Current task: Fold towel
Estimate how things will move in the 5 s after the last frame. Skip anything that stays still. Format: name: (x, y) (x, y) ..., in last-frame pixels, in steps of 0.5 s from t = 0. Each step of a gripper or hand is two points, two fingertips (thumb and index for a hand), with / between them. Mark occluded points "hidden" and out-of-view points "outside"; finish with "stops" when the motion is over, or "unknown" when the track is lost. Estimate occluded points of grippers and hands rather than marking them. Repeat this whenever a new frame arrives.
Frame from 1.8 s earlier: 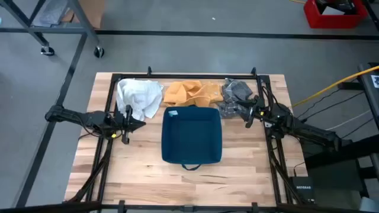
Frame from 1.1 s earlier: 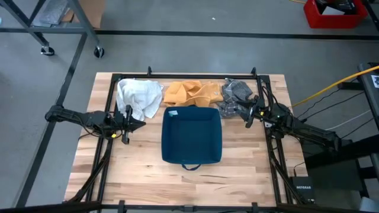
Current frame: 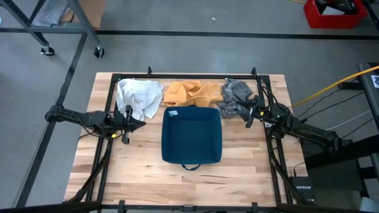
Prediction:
robot's left gripper: (146, 124)/(146, 125) (146, 124)/(146, 124) (142, 117)/(142, 118) (142, 112)/(142, 112) (131, 92)/(134, 96) (127, 97)/(130, 102) (136, 108)/(140, 113) (140, 110)/(144, 114) (138, 112)/(143, 116) (141, 111)/(145, 114) (146, 113)/(146, 113)

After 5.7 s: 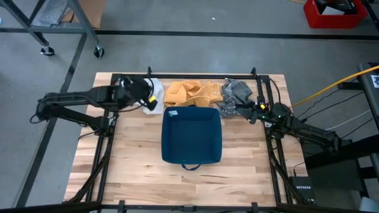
white towel: (143, 95) (145, 82) (147, 76) stops
robot's left gripper: (152, 85)/(152, 85) (140, 42)/(140, 42) (139, 33)/(139, 33) (143, 31)/(143, 31) (143, 30)/(143, 30) (143, 29)/(143, 29) (145, 29)/(145, 29) stops
robot's right gripper: (234, 109)/(234, 105) (243, 96)/(244, 91) (239, 88)/(242, 82) (200, 81)/(203, 75) (168, 81)/(173, 75) (156, 88)/(163, 83) (148, 94)/(156, 90) (146, 87)/(155, 84) (153, 86)/(163, 84) (147, 88)/(156, 86) (150, 85)/(160, 83)

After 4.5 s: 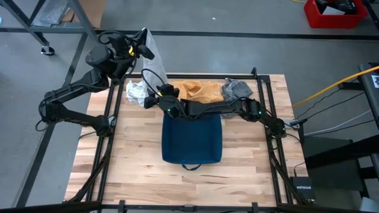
white towel: (149, 75) (149, 75) (148, 75) (147, 74) (147, 71) (147, 73) (147, 75) (144, 79) (142, 84) (143, 89) (145, 94)
robot's left gripper: (145, 29)/(145, 29) (146, 30)/(146, 30) (146, 31)/(146, 31) (139, 28)/(139, 28) (132, 22)/(132, 22) (136, 26)/(136, 26) (139, 29)/(139, 29) (127, 34)/(127, 34) (126, 52)/(126, 52) (131, 57)/(131, 57) (136, 74)/(136, 74)
robot's right gripper: (147, 88)/(156, 86) (150, 85)/(160, 83) (157, 77)/(166, 76) (159, 66)/(168, 65) (148, 88)/(156, 85) (147, 92)/(155, 89) (151, 81)/(159, 79) (155, 71)/(155, 71) (153, 76)/(154, 76) (153, 105)/(153, 102) (151, 114)/(151, 106)

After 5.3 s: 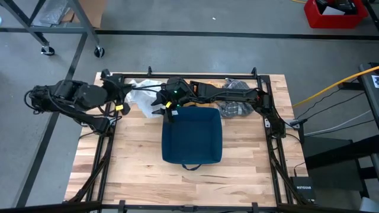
white towel: (146, 96) (146, 98) (147, 100) (148, 100) (149, 98) (151, 96) (151, 93) (151, 92) stops
robot's left gripper: (136, 86)/(136, 86) (143, 100)/(143, 100) (147, 106)/(147, 106) (150, 107)/(150, 107) (150, 103)/(150, 104) (142, 88)/(145, 93) (139, 99)/(143, 103) (142, 108)/(145, 111) (144, 109)/(148, 111) (147, 110)/(150, 112) (150, 112)/(153, 115)
robot's right gripper: (152, 114)/(151, 106) (143, 107)/(143, 99) (145, 107)/(145, 99) (145, 112)/(144, 105) (145, 105)/(145, 105) (150, 83)/(150, 83) (156, 64)/(156, 64) stops

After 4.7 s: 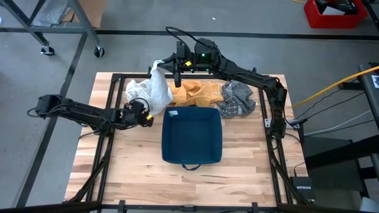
white towel: (151, 92) (150, 88) (149, 85) (149, 82) (139, 61) (136, 46) (139, 49) (148, 66) (151, 67) (154, 72) (156, 91)
human hand: outside outside outside outside outside (15, 141)/(18, 148) (18, 52)/(21, 58) (95, 25)/(99, 33) (116, 16)/(121, 20) outside outside
robot's left gripper: (146, 108)/(150, 111) (152, 113)/(153, 114) (151, 112)/(151, 112) (131, 90)/(131, 90) (96, 52)/(96, 52) (64, 24)/(64, 24) (63, 13)/(63, 13) (84, 33)/(84, 33) (95, 41)/(95, 41) (102, 46)/(102, 46) (126, 71)/(126, 71)
robot's right gripper: (156, 64)/(156, 63) (156, 64)/(156, 63) (161, 52)/(161, 52) (165, 39)/(165, 39) (178, 10)/(178, 10) outside outside (174, 15)/(174, 15) (177, 18)/(177, 17) (174, 28)/(174, 28) (161, 63)/(161, 63)

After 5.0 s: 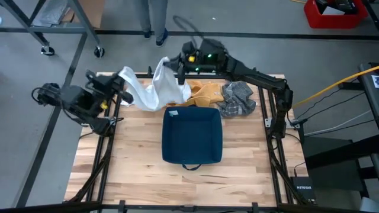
white towel: (156, 91) (155, 104) (153, 105) (158, 106) (159, 106) (156, 105) (158, 106) (164, 107) (166, 108) (163, 108) (158, 108)
blue fabric bin: (192, 135) (192, 135) (192, 135) (194, 136) (194, 136) (194, 136) (199, 138) (216, 146) (224, 150) stops
robot's left gripper: (126, 71)/(126, 71) (137, 91)/(137, 91) (141, 101)/(141, 101) (143, 104)/(143, 104) (143, 104)/(143, 104) (141, 103)/(141, 103) (141, 103)/(141, 103) (141, 103)/(141, 103) (141, 103)/(141, 103) (141, 102)/(141, 102) (130, 92)/(130, 92)
robot's right gripper: (161, 63)/(161, 63) (151, 91)/(151, 91) (156, 114)/(156, 114) (179, 121)/(179, 121) (181, 122)/(181, 122) (154, 107)/(154, 107) (158, 121)/(158, 121) (189, 130)/(189, 129) (178, 129)/(178, 129) (175, 129)/(175, 129) (159, 122)/(159, 122)

